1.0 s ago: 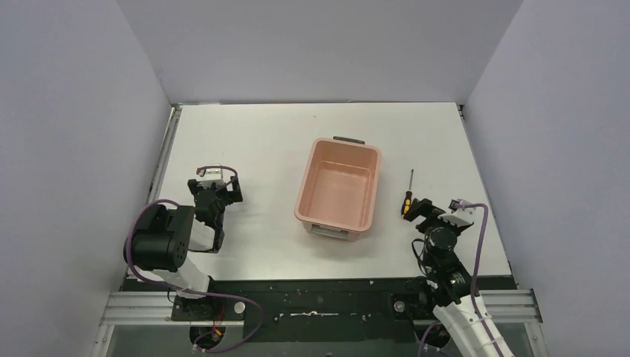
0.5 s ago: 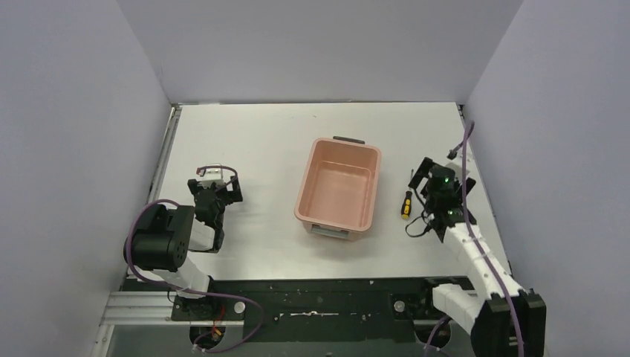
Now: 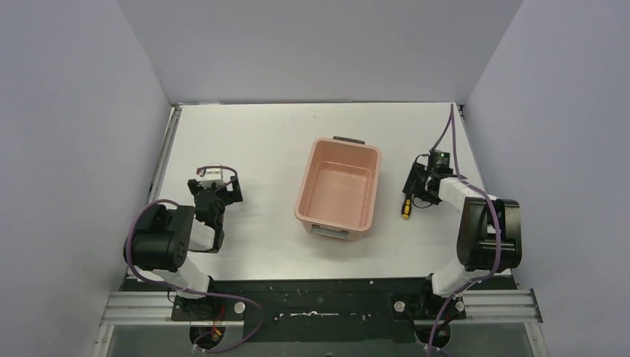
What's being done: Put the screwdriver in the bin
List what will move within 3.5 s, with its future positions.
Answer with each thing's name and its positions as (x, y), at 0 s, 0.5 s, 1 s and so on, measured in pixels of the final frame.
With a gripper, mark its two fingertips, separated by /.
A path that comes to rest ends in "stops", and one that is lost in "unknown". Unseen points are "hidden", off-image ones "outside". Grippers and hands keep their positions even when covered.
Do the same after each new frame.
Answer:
yellow and black screwdriver: (408, 195) (414, 191) (361, 156) (340, 188) (339, 201) stops
right gripper: (406, 191)/(423, 196) (411, 190)/(418, 192) (357, 159)/(366, 159) (336, 190)/(345, 190) (327, 199)/(350, 198) (341, 171)/(389, 171) (386, 162)/(442, 166) (400, 196)/(451, 205)

